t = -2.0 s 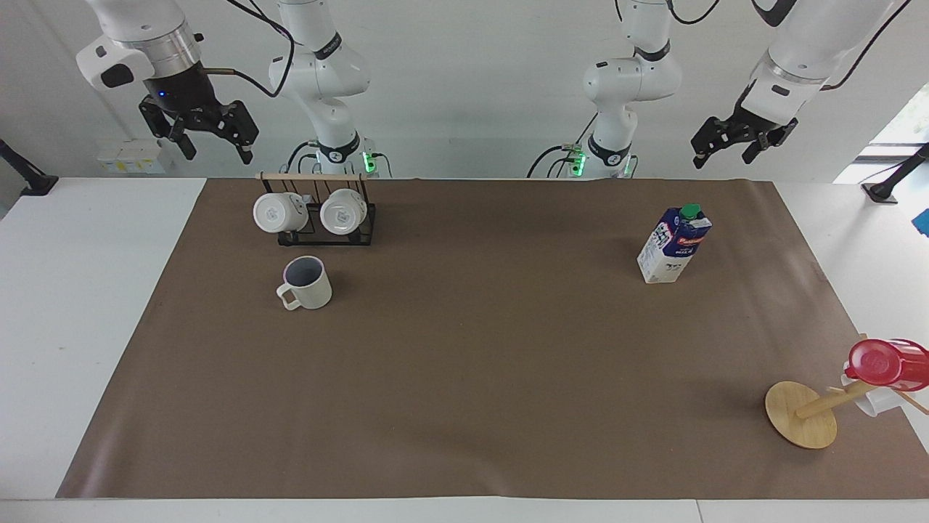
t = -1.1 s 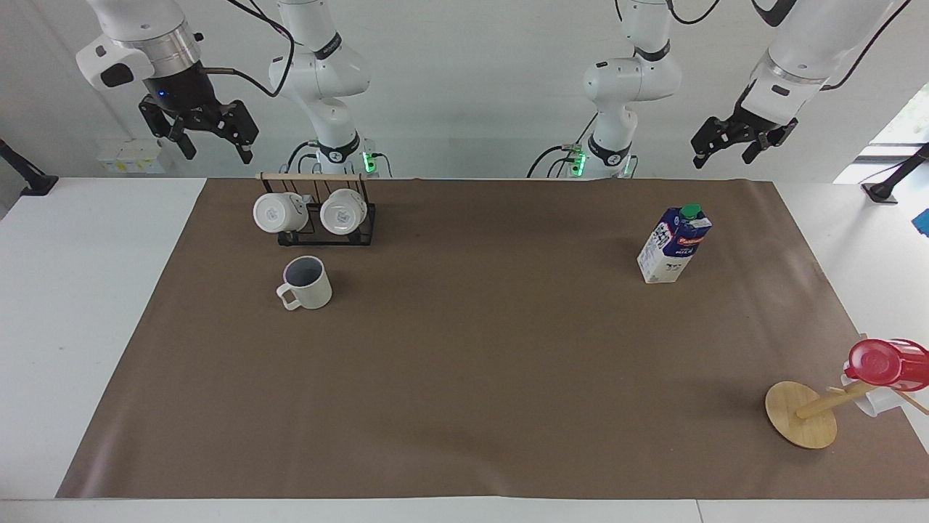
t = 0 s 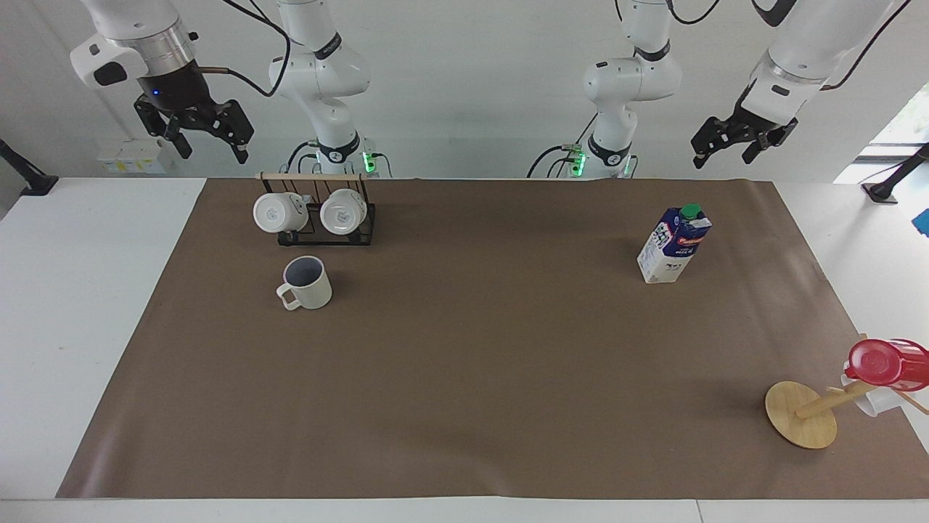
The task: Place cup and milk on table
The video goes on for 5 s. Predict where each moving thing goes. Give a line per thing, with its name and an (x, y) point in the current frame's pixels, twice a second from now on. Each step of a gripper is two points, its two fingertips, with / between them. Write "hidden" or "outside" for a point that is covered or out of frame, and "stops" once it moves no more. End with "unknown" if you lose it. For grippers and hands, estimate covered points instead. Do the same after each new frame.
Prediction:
white mug with dark interior: (305, 282) (305, 282) (305, 282) (305, 282) (305, 282) (305, 282) (305, 282) (305, 282) (304, 286) (302, 295) (326, 293)
robot's right gripper: (189, 154)/(242, 159) (189, 156)/(241, 161) (192, 176)/(244, 181) (216, 202)/(266, 206) (268, 241)/(314, 245) (289, 271)/(330, 278) (295, 279)/(334, 286) (298, 284)/(337, 291) (314, 291)/(324, 292) (314, 299)/(316, 299) (336, 293)/(338, 294)

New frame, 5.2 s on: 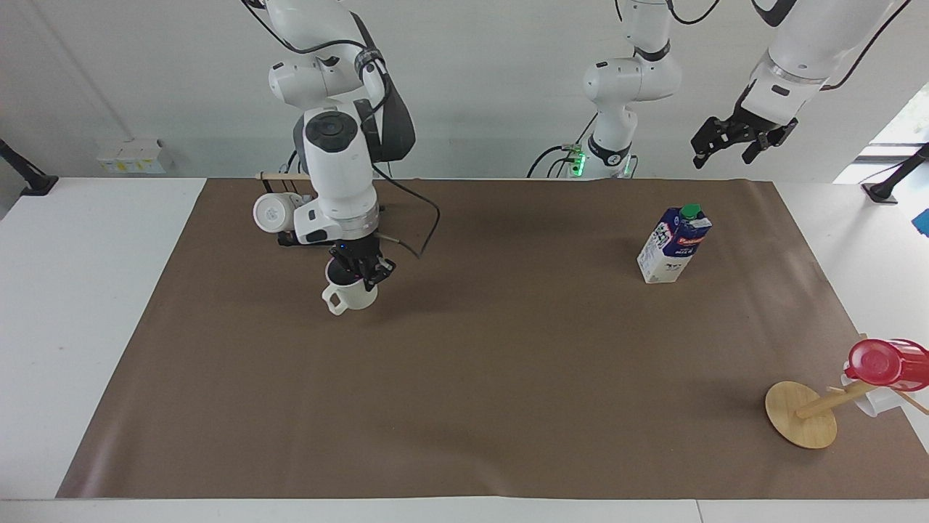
white mug with dark interior: (350, 286) (407, 270) (448, 268) (458, 275) stops
blue and white milk carton: (674, 244) (674, 244) (674, 244) (674, 244) (674, 244) (674, 244) (674, 244) (674, 244) (653, 245) (628, 247) (571, 242)
robot's left gripper: (700, 164)/(746, 159) (700, 164)/(746, 159) (701, 163)/(747, 158) (700, 163)/(747, 158) (683, 194)/(727, 191) (671, 214)/(712, 212) (663, 226)/(704, 227) (673, 228)/(701, 229) (678, 229)/(697, 230) (637, 228)/(656, 227) (570, 220)/(588, 219)
robot's right gripper: (366, 288)/(368, 288) (423, 275)/(424, 276) (467, 275)/(468, 276) (472, 282)/(474, 283) (475, 284)/(477, 285) (471, 285)/(479, 289) (456, 275)/(492, 289) (407, 245)/(449, 255) (328, 235)/(373, 242) (250, 233)/(296, 240) (212, 216)/(261, 223)

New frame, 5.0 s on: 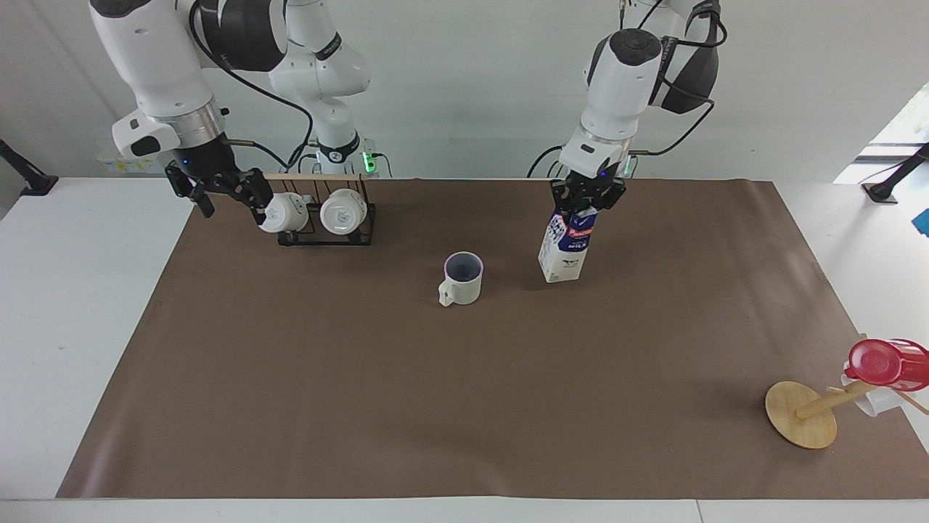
blue and white milk carton: (568, 241) (530, 254) stops
robot's left gripper: (567, 220)/(585, 220) (527, 238)/(544, 236) (527, 240)/(544, 239) (527, 241)/(545, 239) (526, 241)/(546, 240) (519, 240)/(553, 237) (521, 229)/(563, 226) (603, 209)/(651, 208) (684, 189)/(735, 191) (698, 185)/(748, 187) (698, 184)/(749, 187)
robot's right gripper: (211, 214)/(260, 221) (192, 172)/(244, 179) (197, 143)/(248, 150) stops

